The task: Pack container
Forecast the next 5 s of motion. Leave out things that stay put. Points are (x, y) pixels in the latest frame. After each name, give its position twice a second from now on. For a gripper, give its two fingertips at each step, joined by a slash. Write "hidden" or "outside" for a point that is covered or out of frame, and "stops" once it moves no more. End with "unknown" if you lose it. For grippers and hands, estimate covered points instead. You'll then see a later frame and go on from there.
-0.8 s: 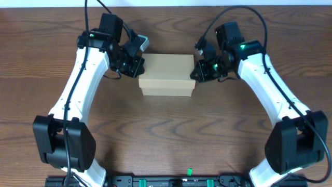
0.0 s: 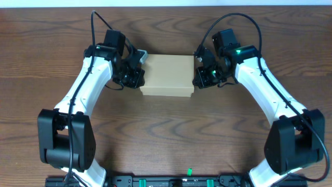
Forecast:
robot's left gripper: (143, 83)/(143, 83) (143, 84)/(144, 84) (142, 82)/(142, 82) (131, 90)/(132, 90) (116, 93)/(141, 107) (116, 94)/(141, 107) (104, 90)/(131, 102) (72, 104)/(106, 113) (72, 122)/(104, 127) (75, 127)/(105, 127) (79, 123)/(106, 120)
robot's right gripper: (194, 83)/(194, 83) (194, 85)/(194, 85) (197, 83)/(197, 83) (214, 83)/(214, 83) (206, 102)/(231, 88) stops

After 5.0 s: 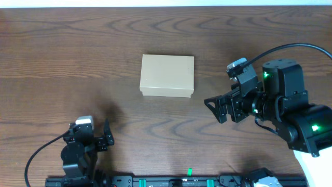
robot's left gripper: (79, 123)/(106, 120) (83, 115)/(109, 113) stops
robot's right gripper: (206, 102)/(231, 89) (206, 102)/(231, 89) (206, 102)/(231, 89) (206, 102)/(231, 89) (207, 101)/(233, 88) (231, 109)/(263, 95) (228, 125)/(257, 113) (223, 129)/(249, 118) (218, 128)/(243, 119) stops

